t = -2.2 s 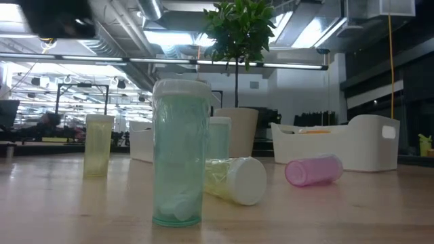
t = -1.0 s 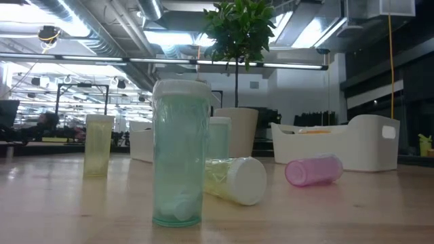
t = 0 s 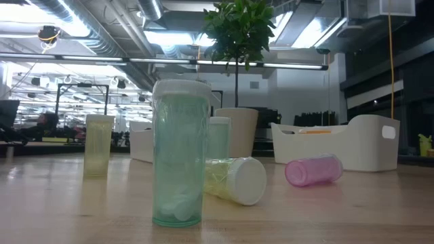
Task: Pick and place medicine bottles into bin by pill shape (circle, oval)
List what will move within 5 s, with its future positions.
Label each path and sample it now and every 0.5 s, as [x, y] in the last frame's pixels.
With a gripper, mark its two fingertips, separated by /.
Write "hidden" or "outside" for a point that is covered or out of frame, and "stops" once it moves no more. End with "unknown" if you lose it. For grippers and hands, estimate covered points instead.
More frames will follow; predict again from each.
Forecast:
yellow pill bottle: [98, 146] [98, 146] [98, 146] [117, 153] [135, 161] stops
yellow pill bottle: [229, 180] [229, 180] [229, 180] [264, 177] [296, 175] [304, 174] stops
orange pill bottle: hidden [19, 141] [155, 145] [214, 146] [270, 148] [282, 148] stops
robot's left gripper: outside outside [114, 174]/[109, 175] [195, 162]/[195, 162] [234, 139]/[236, 137] [243, 134]/[245, 132] [224, 54]/[224, 48] [214, 54]/[214, 49] stops

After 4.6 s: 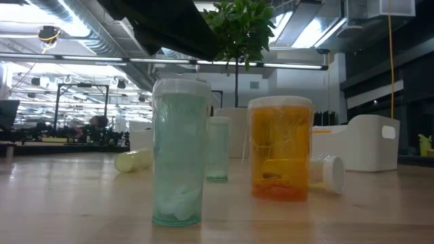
orange pill bottle: hidden hidden hidden hidden [365, 103] [355, 138] hidden hidden hidden hidden hidden
robot's left gripper: [215, 56]/[215, 51] [215, 56]/[215, 51] [215, 56]/[215, 51] [214, 55]/[215, 50] [215, 54]/[216, 50] [215, 54]/[216, 50] [215, 54]/[216, 50] [215, 54]/[216, 50] [215, 54]/[216, 50] [216, 53]/[216, 49] [166, 4]/outside
robot's right gripper: outside outside [369, 17]/[364, 24] [328, 41]/[330, 41] [364, 103]/[371, 104] [349, 125]/[356, 125] [346, 130]/[354, 129] [333, 109]/[341, 111] [343, 64]/[348, 80] [390, 33]/[363, 74] [385, 61]/[340, 88]

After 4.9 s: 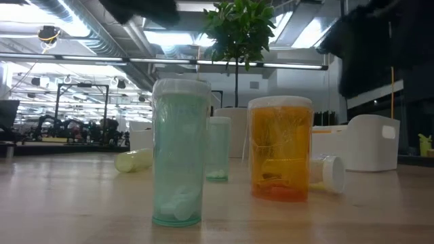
pink pill bottle: [314, 170] [314, 170] [307, 170] [304, 170] [307, 170] [310, 170] [311, 170] [311, 170] [315, 170] [331, 170] [332, 169]
orange pill bottle: [281, 148] [281, 148] [276, 148] [271, 148] [268, 148] [264, 148] [262, 148] [261, 148] [265, 131] [303, 63] [337, 69]
robot's left gripper: [179, 19]/[177, 13] outside outside outside outside outside outside outside outside outside outside
robot's right gripper: [403, 64]/[349, 94] [345, 103]/[312, 116] [328, 112]/[293, 121] [300, 121]/[273, 128] [300, 121]/[272, 127] [301, 115]/[267, 127] [270, 104]/[246, 118] [265, 109]/[245, 119] [262, 107]/[255, 117] [301, 40]/[300, 37] [340, 55]/[346, 52]

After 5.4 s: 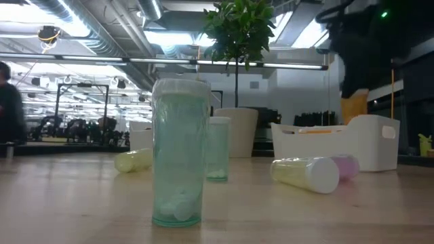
orange pill bottle: [355, 108] [336, 129] [337, 134] [336, 135] hidden hidden hidden hidden hidden hidden hidden
robot's left gripper: outside outside outside outside outside outside outside [188, 8]/[188, 1] [226, 58]/[227, 53] [220, 73]/[221, 58] [204, 111]/[200, 108]
robot's right gripper: [346, 94]/[357, 92] [325, 116]/[336, 114] [326, 120]/[338, 119] [323, 121]/[336, 121] [322, 121]/[336, 120] [312, 105]/[326, 106] [340, 63]/[343, 77] [412, 61]/[399, 90] outside/[425, 85] stops

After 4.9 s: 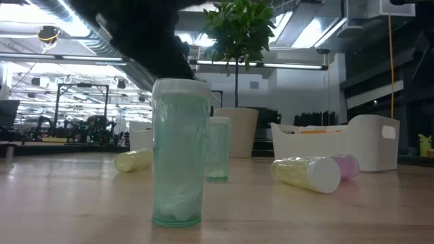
green pill bottle: [180, 152] [180, 152] [180, 152] [168, 157] [108, 181] [49, 205] [14, 220] [14, 220] [14, 220] [38, 221] [67, 223]
green pill bottle: [216, 149] [216, 149] [216, 149] [220, 145] hidden hidden hidden hidden hidden hidden [122, 180]
robot's left gripper: [204, 98]/[199, 92] [214, 121]/[214, 121] [221, 130]/[222, 130] [233, 115]/[235, 114] [217, 62]/[217, 61] [211, 69]/[212, 66] [167, 8]/outside outside outside outside outside
robot's right gripper: outside/[423, 83] outside/[425, 84] outside/[425, 84] outside/[425, 84] outside/[425, 84] outside/[425, 84] outside/[430, 84] outside outside stops

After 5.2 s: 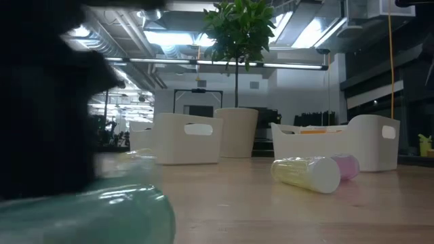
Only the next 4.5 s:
green pill bottle: [122, 180] [253, 185] [276, 187] stops
yellow pill bottle: [135, 161] [135, 161] [135, 161] [135, 161] [135, 161] [135, 161] [135, 161] [134, 156] [145, 102] [161, 66]
robot's left gripper: [92, 217]/[68, 237] [208, 145]/[212, 148] [194, 111]/[196, 109] [151, 122]/[155, 123] [138, 122]/[149, 125] [139, 138]/[157, 142] [135, 159]/[156, 164] [138, 161]/[152, 163] [161, 106]/[167, 104] [173, 52]/[178, 53]
robot's right gripper: outside outside outside outside/[426, 82] [427, 41]/[408, 75] [422, 41]/[404, 74] stops

